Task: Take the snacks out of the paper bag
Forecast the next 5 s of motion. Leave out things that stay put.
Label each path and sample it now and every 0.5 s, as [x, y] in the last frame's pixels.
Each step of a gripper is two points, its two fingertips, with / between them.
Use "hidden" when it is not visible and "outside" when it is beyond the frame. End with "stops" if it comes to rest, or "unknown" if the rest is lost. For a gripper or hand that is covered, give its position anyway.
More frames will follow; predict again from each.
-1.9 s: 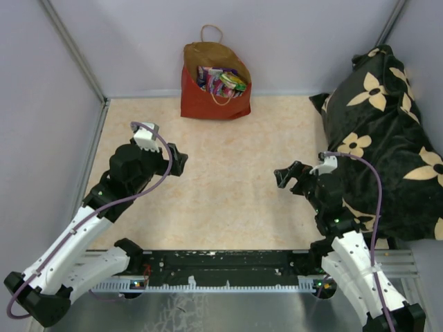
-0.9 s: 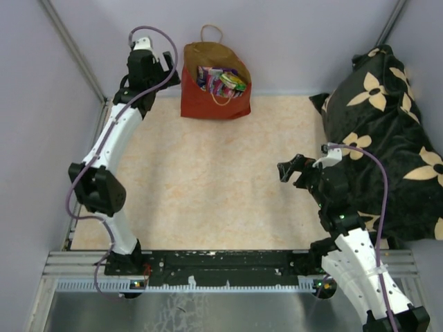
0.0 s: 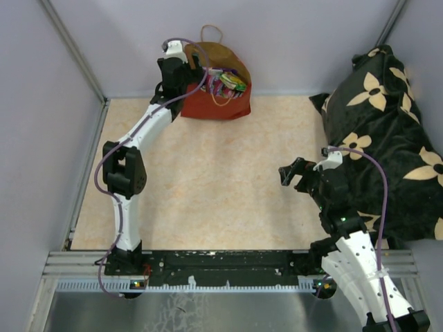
red paper bag: [215, 82] [215, 82] [215, 84] [208, 93] [181, 122] [159, 140] [148, 147] [148, 149] [145, 149] [148, 150] [155, 152]
green snack packet: [233, 82] [233, 82] [232, 82] [224, 90] [199, 118] [170, 126] [155, 126] [156, 128] [154, 129] [155, 130] [158, 132]
purple snack packet: [220, 86] [220, 86] [219, 86] [211, 93] [185, 122] [160, 135] [153, 139] [158, 142] [157, 142] [159, 142] [164, 143]
left gripper: [179, 59]/[196, 55] [169, 54]/[200, 51] [182, 70]/[191, 69] [178, 85]/[182, 85] [150, 116]/[154, 116] [131, 140]/[137, 140] [126, 135]/[138, 143] [111, 115]/[128, 131] [82, 97]/[99, 119] [83, 94]/[98, 113] [112, 104]/[121, 114]
right gripper: [284, 184]/[296, 190] [283, 184]/[296, 190] [281, 185]/[294, 191] [274, 182]/[287, 187] [238, 167]/[251, 171] [202, 155]/[210, 159] [199, 142]/[212, 143] [205, 143]/[217, 143] [206, 146]/[212, 149] [213, 148]/[215, 152] [225, 149]/[227, 153]

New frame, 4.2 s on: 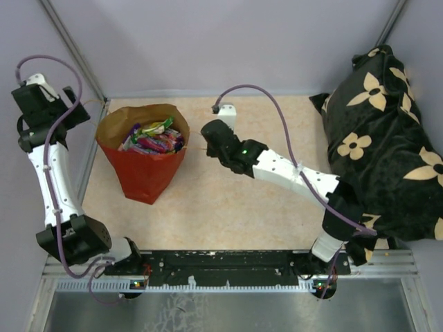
red paper bag: [144, 149] [151, 151] [159, 152] [179, 156] [179, 156] [179, 156] [190, 162] [199, 170] [194, 169] [182, 166] [171, 165]
green snack packet: [154, 129] [156, 131] [159, 132] [179, 138] [179, 138] [178, 138] [202, 145] [224, 154] [220, 153] [204, 150] [193, 150]
purple snack packet: [156, 142] [161, 143] [166, 144] [183, 152] [183, 151] [183, 151] [195, 161] [217, 169] [214, 168] [194, 165] [181, 164]
left gripper: [68, 89]/[86, 113] [97, 99]/[109, 114] [125, 108]/[132, 115] [125, 101]/[144, 118] [128, 97]/[147, 113] [141, 104]/[145, 108] [191, 124]/[195, 127] [221, 138]/[224, 141] [212, 137]/[216, 140] [189, 136]/[193, 139] [173, 136]/[177, 138]
right gripper: [206, 147]/[209, 151] [219, 149]/[221, 153] [231, 150]/[233, 154] [252, 168]/[253, 172] [251, 167]/[252, 171] [248, 168]/[250, 172] [249, 178]/[251, 181] [246, 181]/[257, 187] [220, 179]/[226, 188] [187, 173]/[194, 180] [182, 185]/[190, 193]

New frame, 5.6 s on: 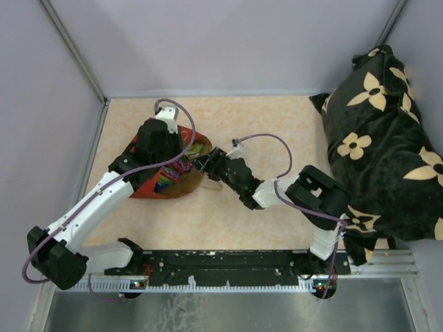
green snack packet: [191, 151] [192, 150] [192, 150] [192, 150] [191, 148] [184, 151] [225, 157] [286, 138] [291, 136] stops
purple snack packet: [179, 165] [179, 165] [179, 165] [179, 165] [180, 165] [187, 170] [196, 174] stops
right gripper: [192, 162]/[201, 171] [189, 154]/[197, 166] [190, 155]/[200, 171] [189, 152]/[195, 166] [187, 152]/[190, 159] [189, 146]/[191, 150] [225, 141]/[227, 144] [283, 130]/[286, 134] [278, 157]/[286, 164] [291, 114]/[299, 123] [283, 129]/[292, 134]

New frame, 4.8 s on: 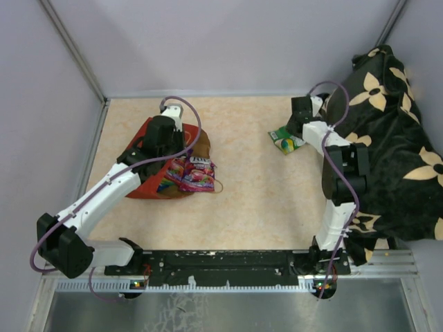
green snack packet: [291, 137] [290, 140] [290, 139] [290, 138] [292, 129] [324, 84] [317, 105] stops
left gripper: [178, 139]/[181, 141] [179, 140]/[182, 142] [177, 141]/[181, 143] [176, 142]/[179, 144] [175, 143]/[179, 145] [175, 144]/[179, 146] [175, 146]/[178, 148] stops
right gripper: [287, 129]/[293, 135] [274, 129]/[288, 132] [294, 122]/[306, 125] [300, 124]/[306, 126] [303, 110]/[306, 113] [298, 97]/[303, 98] [257, 149]/[269, 147] [290, 114]/[302, 116] [304, 109]/[313, 114] [311, 106]/[318, 113] [315, 107]/[319, 111]

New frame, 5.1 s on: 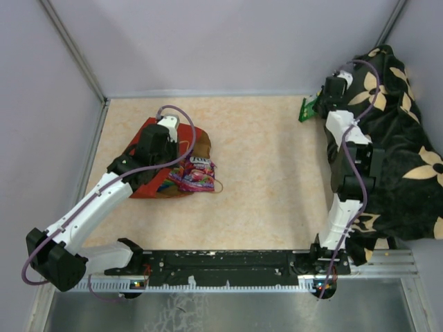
green snack packet: [315, 106] [315, 105] [315, 105] [315, 105] [315, 105] [306, 103] [257, 110] [256, 111] [279, 113] [243, 125] [241, 125]
left gripper: [173, 148]/[176, 150] [174, 154]/[177, 156] [172, 160]/[175, 162] [172, 162]/[175, 164] [172, 164]/[176, 166] stops
right gripper: [316, 107]/[319, 111] [269, 102]/[278, 122] [261, 128]/[274, 129] [305, 108]/[312, 120] [309, 108]/[313, 116] [306, 107]/[309, 111] [261, 106]/[265, 111] [258, 102]/[262, 106] [268, 98]/[273, 102] [246, 124]/[257, 127] [232, 113]/[242, 134]

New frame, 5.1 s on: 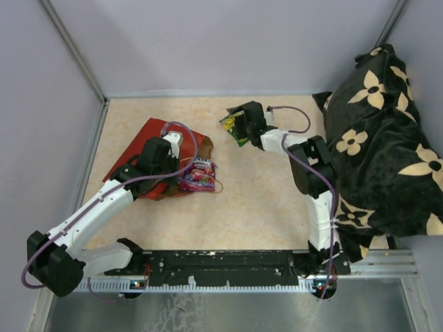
green snack packet: [241, 125] [247, 125] [253, 125] [253, 125] [252, 125] [250, 123] [249, 121] [252, 122] [254, 123] stops
right gripper: [228, 110]/[237, 136] [249, 113]/[261, 135] [266, 115]/[279, 133] [263, 124]/[275, 136] [264, 138]/[274, 149] [256, 106]/[266, 116] [235, 94]/[245, 101] [251, 104]/[263, 108] [271, 111]/[283, 113] [281, 119]/[294, 117] [244, 120]/[256, 117]

